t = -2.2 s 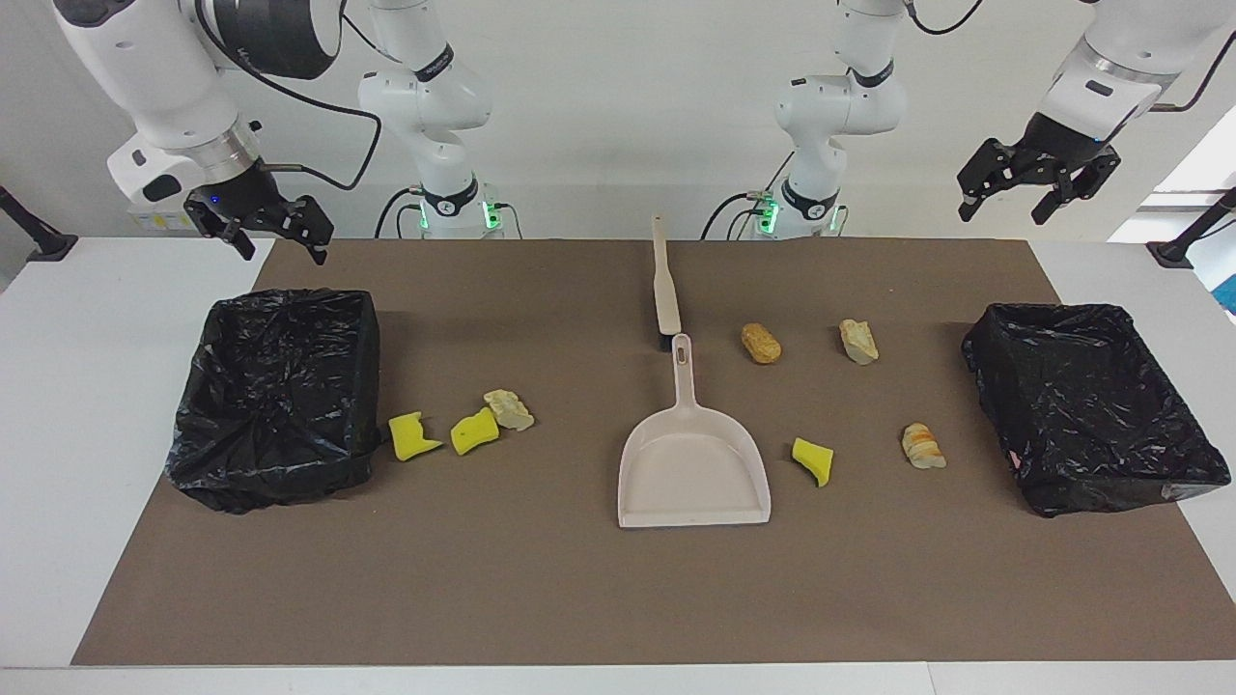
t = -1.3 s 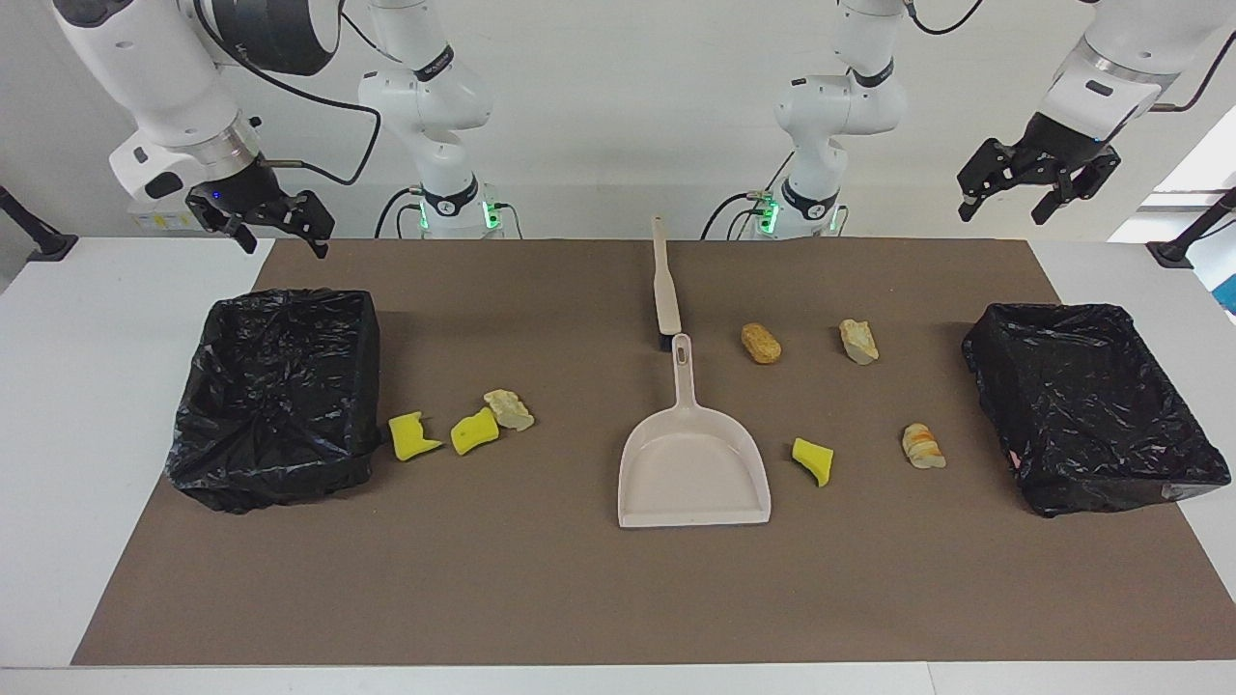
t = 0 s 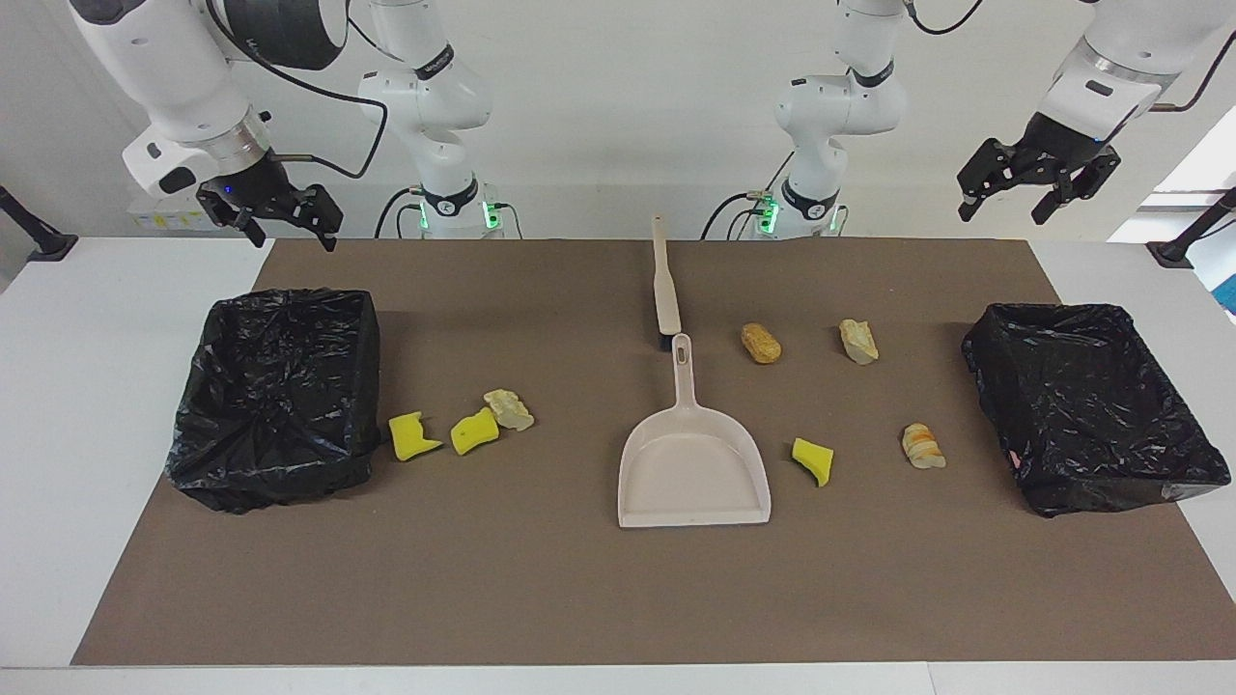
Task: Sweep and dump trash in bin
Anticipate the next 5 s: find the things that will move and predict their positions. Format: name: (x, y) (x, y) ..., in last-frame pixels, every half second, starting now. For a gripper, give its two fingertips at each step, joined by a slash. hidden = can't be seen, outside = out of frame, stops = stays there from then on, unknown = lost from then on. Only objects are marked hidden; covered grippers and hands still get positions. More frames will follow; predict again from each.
robot's left gripper: (969, 215)/(1036, 217) (969, 215)/(1036, 217) (969, 215)/(1036, 217) (969, 215)/(1036, 217) (969, 215)/(1036, 217) (969, 215)/(1036, 217) (950, 214)/(1019, 218) (950, 214)/(1019, 219) (886, 209)/(957, 219) (785, 214)/(848, 223) (707, 232)/(761, 239)

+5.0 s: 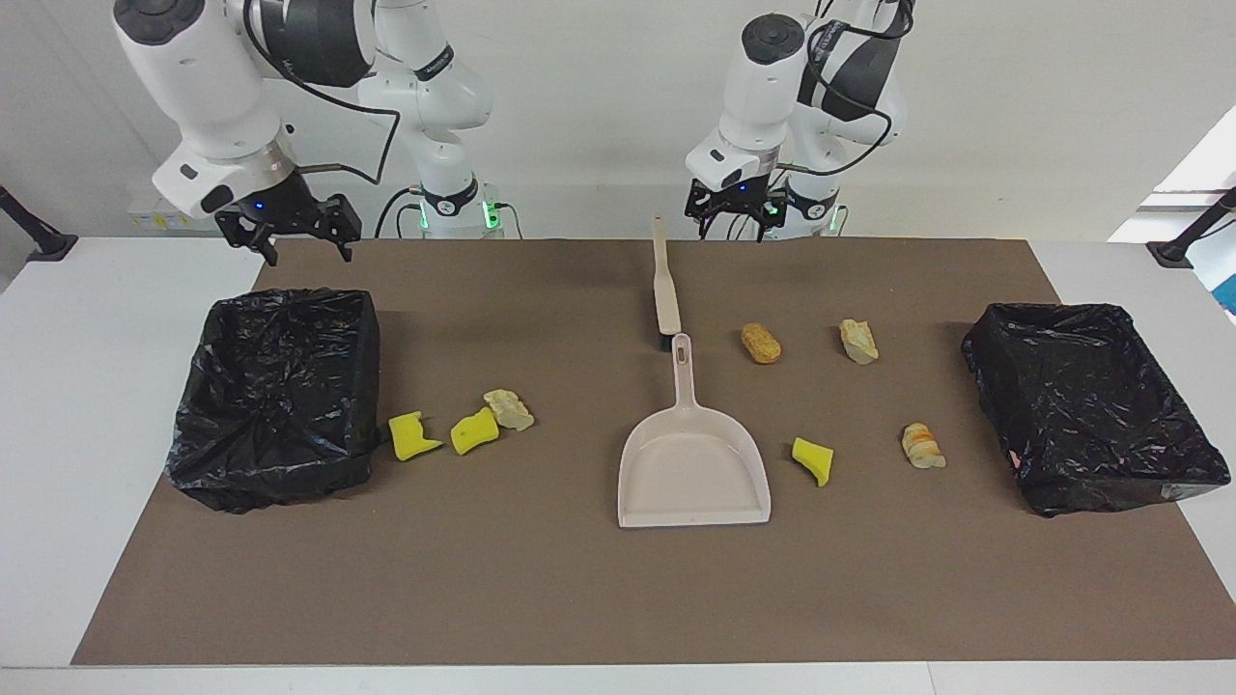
beige hand brush: (664, 290) (664, 290) (664, 290) (664, 290) (662, 290) (664, 289) (721, 285) (857, 310) (968, 387) (958, 435) (874, 425)
striped croissant piece: (923, 446) (923, 446) (923, 446) (923, 446) (923, 446) (923, 446) (923, 446) (923, 446) (923, 446) (907, 441) (861, 425)
robot's left gripper: (704, 232)/(757, 239) (651, 228)/(698, 232) (649, 243)/(684, 246) (648, 248)/(682, 251) (657, 253)/(671, 255) (662, 247)/(675, 248) (751, 228)/(766, 228) (893, 278)/(909, 278) (964, 343)/(979, 342) (947, 390)/(963, 390) (848, 365)/(863, 367)
robot's right gripper: (277, 261)/(345, 258) (351, 323)/(417, 313) (406, 348)/(470, 340) (404, 348)/(468, 342) (404, 349)/(468, 342) (430, 351)/(493, 348) (475, 356)/(537, 354) (578, 358)/(635, 359) (645, 371)/(697, 373) (648, 379)/(694, 380) (653, 383)/(672, 384)

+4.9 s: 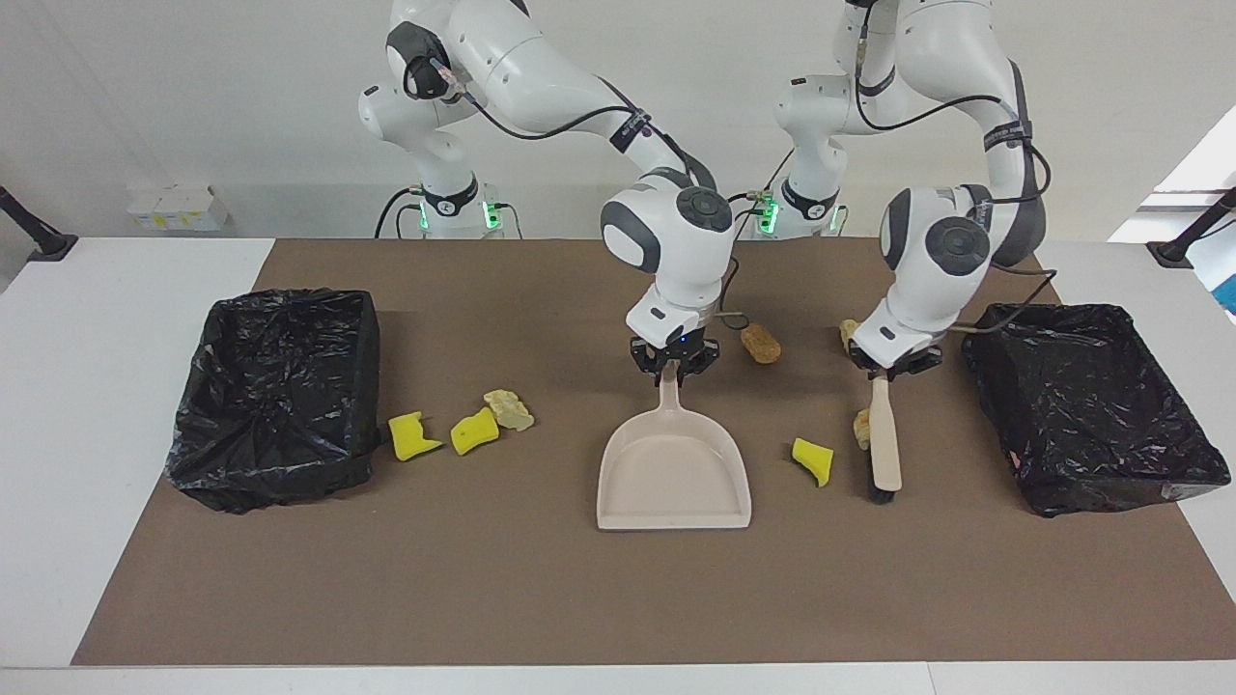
beige dustpan: (672, 459) (661, 461) (616, 443) (620, 421) (627, 417) (648, 421) (653, 421) (653, 421) (653, 421) (652, 419) (651, 405)
beige hand brush: (883, 429) (839, 408) (871, 357) (887, 299) (839, 310) (814, 350) (790, 368) (756, 366) (715, 362) (712, 340) (767, 278)
pale bread chunk: (857, 342) hidden (857, 342) (857, 343) (844, 354) (801, 384) (762, 393) (721, 388) (677, 388) (658, 384) (659, 370)
striped croissant piece: (869, 429) (825, 409) (807, 405) (807, 405) (804, 408) (789, 418) (766, 429) (739, 433) (708, 442) (681, 458) (683, 441)
robot's left gripper: (865, 373)/(880, 375) (840, 341)/(855, 342) (878, 274)/(893, 272) (850, 254)/(861, 247) (802, 285)/(810, 277) (773, 322)/(784, 317) (766, 327)/(779, 326) (728, 323)/(741, 324) (691, 316)/(705, 319) (717, 258)/(731, 257) (739, 225)/(750, 219)
robot's right gripper: (657, 384)/(676, 385) (607, 368)/(627, 367) (556, 362)/(573, 353) (546, 379)/(557, 363) (545, 396)/(549, 380) (572, 420)/(572, 404) (574, 422)/(574, 406) (574, 422)/(574, 406) (574, 422)/(574, 407) (573, 422)/(573, 406) (573, 412)/(572, 396)

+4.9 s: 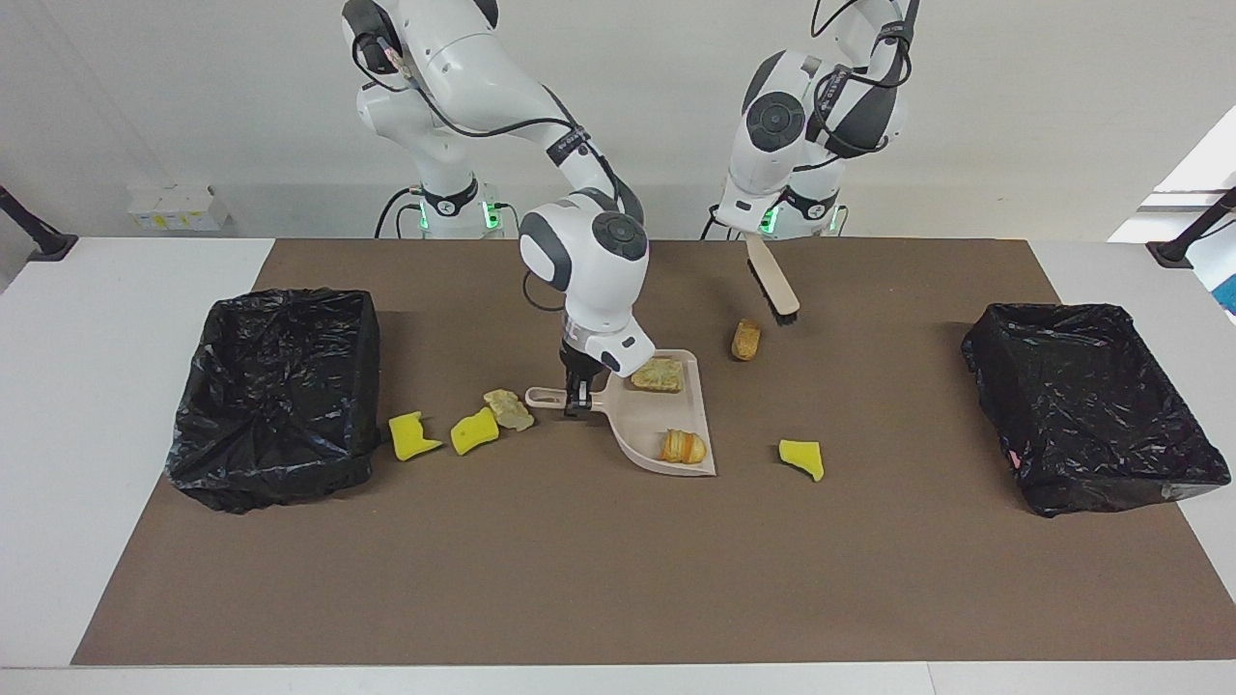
beige dustpan: (649, 409) (662, 388) (661, 388) (657, 392) (657, 394) (651, 394) (651, 390) (655, 392) (664, 396) (657, 403) (624, 407)
beige hand brush: (769, 274) (759, 293) (729, 331) (704, 347) (751, 357) (862, 394) (867, 416) (799, 407) (749, 378) (741, 370) (743, 354)
brown oval bread roll: (745, 340) (745, 340) (717, 359) (681, 391) (687, 394) (684, 394) (682, 392) (685, 394) (679, 399) (665, 392) (628, 391)
pale bread chunk: (657, 375) (670, 353) (670, 353) (657, 363) (662, 363) (659, 363) (659, 359) (661, 361) (670, 365) (666, 369) (634, 372)
striped croissant piece: (680, 446) (695, 421) (693, 423) (688, 428) (688, 432) (678, 431) (676, 429) (683, 429) (691, 436) (666, 436) (624, 440)
yellow sponge piece: (801, 458) (801, 458) (801, 458) (801, 458) (801, 458) (801, 458) (798, 456) (757, 438) (707, 415) (689, 418) (649, 423)
robot's left gripper: (736, 224)/(749, 220) (719, 258)/(730, 252) (690, 299)/(701, 295) (686, 305)/(699, 306) (748, 307)/(761, 309) (859, 341)/(874, 344) (878, 368)/(893, 373) (816, 358)/(829, 365) (763, 333)/(776, 339) (734, 322)/(747, 326) (740, 308)/(754, 307)
robot's right gripper: (570, 415)/(570, 400) (589, 388)/(588, 373) (586, 385)/(587, 371) (583, 388)/(584, 373) (583, 388)/(584, 373) (578, 382)/(580, 368) (577, 374)/(580, 360) (582, 379)/(584, 365) (590, 390)/(591, 376) (588, 392)/(590, 378) (551, 393)/(554, 379)

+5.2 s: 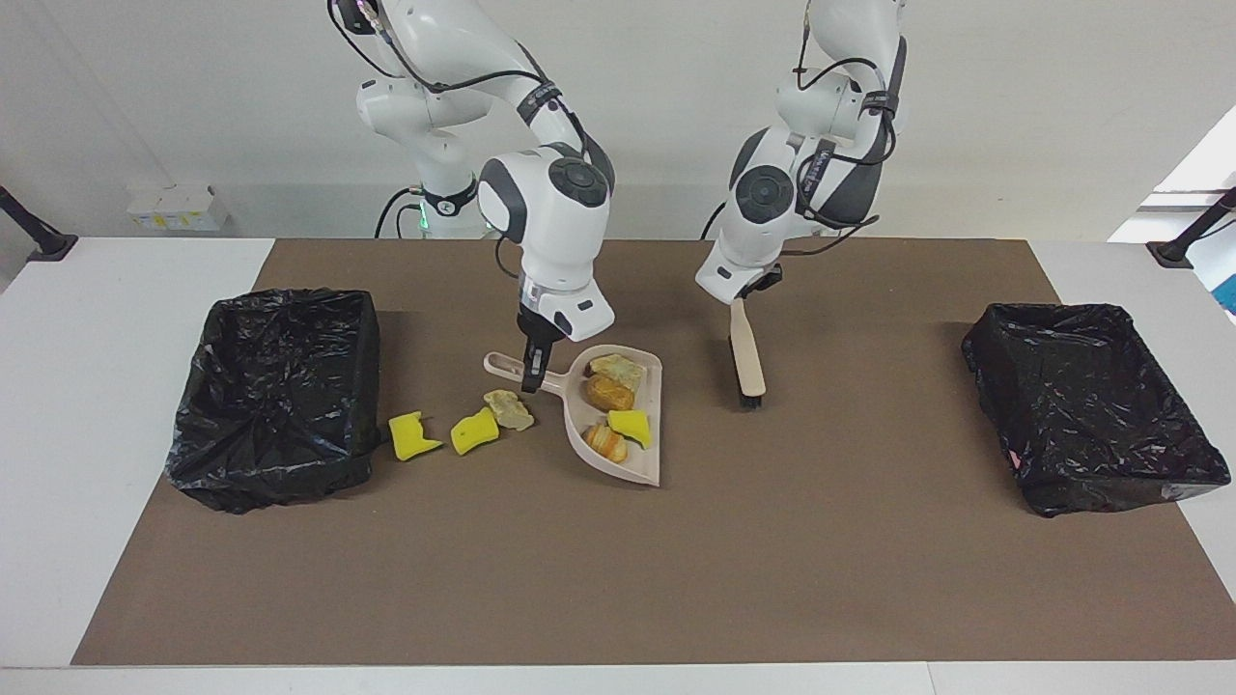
beige dustpan: (605, 407) (539, 392) (404, 384) (265, 362) (220, 361) (207, 357) (225, 349) (257, 344) (363, 355) (479, 388) (564, 436)
beige hand brush: (745, 346) (702, 298) (680, 267) (680, 266) (680, 270) stops
brown oval bread roll: (608, 392) (549, 377) (421, 371) (286, 350) (260, 359) (289, 373) (309, 372) (324, 371) stops
pale bread chunk: (616, 373) (561, 353) (441, 348) (305, 327) (272, 334) (331, 357) stops
striped croissant piece: (605, 442) (545, 431) (414, 427) (269, 402) (248, 411) (272, 421) (296, 424) (315, 427) stops
yellow sponge piece: (630, 425) (572, 411) (445, 407) (305, 385) (285, 395) (299, 405) (310, 401) stops
robot's left gripper: (728, 297)/(741, 296) (685, 260)/(698, 259) (664, 227)/(676, 226) (662, 229)/(674, 228) (665, 232)/(677, 232) (659, 252)/(696, 248) (733, 258)/(788, 257) (824, 270)/(886, 269) (904, 236)/(969, 241) (924, 234)/(990, 239) (954, 227)/(1024, 232)
robot's right gripper: (529, 391)/(531, 376) (455, 383)/(458, 366) (318, 382)/(322, 364) (155, 351)/(163, 333) (113, 345)/(118, 327) (108, 329)/(114, 311) (104, 306)/(109, 288) (157, 312)/(162, 294) (249, 325)/(255, 309) (391, 344)/(403, 329) (494, 363)/(512, 354)

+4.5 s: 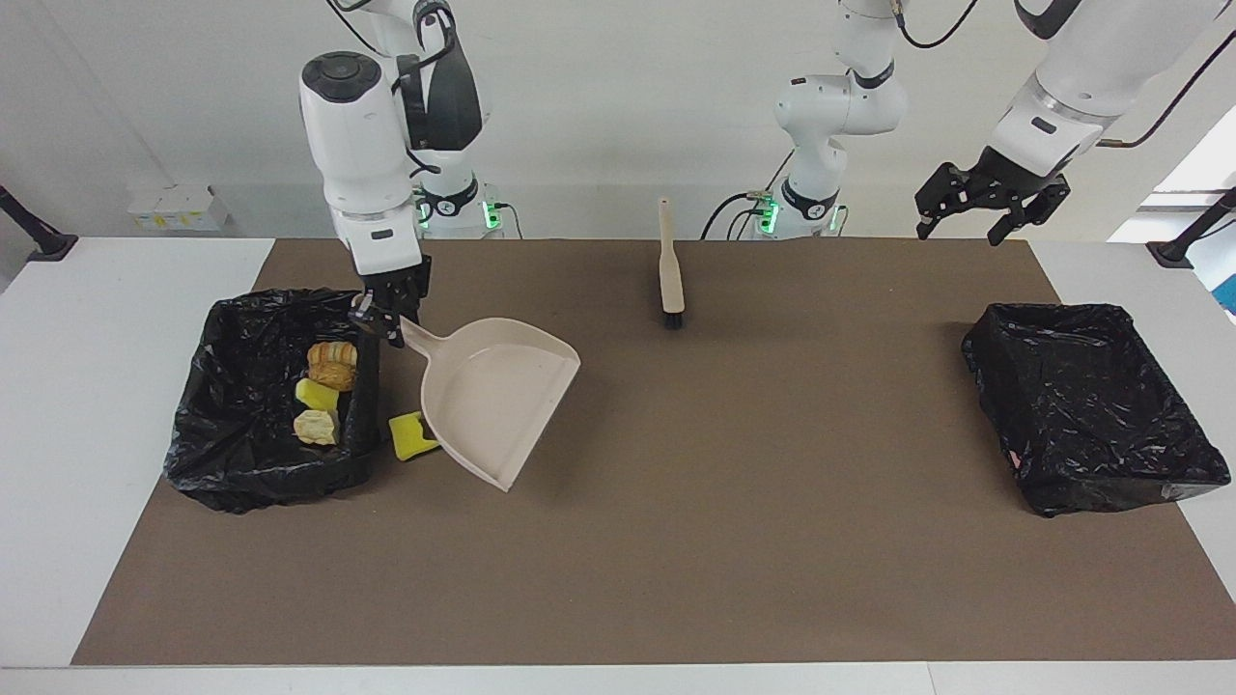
beige dustpan: (489, 392) (571, 440) (645, 453) (683, 463) stops
robot's left gripper: (926, 234)/(992, 239) (956, 226)/(1026, 232) (962, 225)/(1032, 231) (965, 218)/(1037, 223) (966, 215)/(1037, 221) (967, 215)/(1038, 221) (927, 256)/(997, 259) (768, 357)/(829, 357) (694, 395)/(748, 394) (669, 396)/(722, 396) (660, 409)/(709, 409)
robot's right gripper: (400, 345)/(413, 331) (503, 365)/(522, 355) (598, 375)/(617, 370) (656, 389)/(674, 388) (654, 394)/(689, 394) (632, 367)/(686, 370) (638, 271)/(689, 274) (653, 213)/(698, 213) (647, 219)/(683, 222) (655, 228)/(680, 230) (671, 234)/(682, 234)

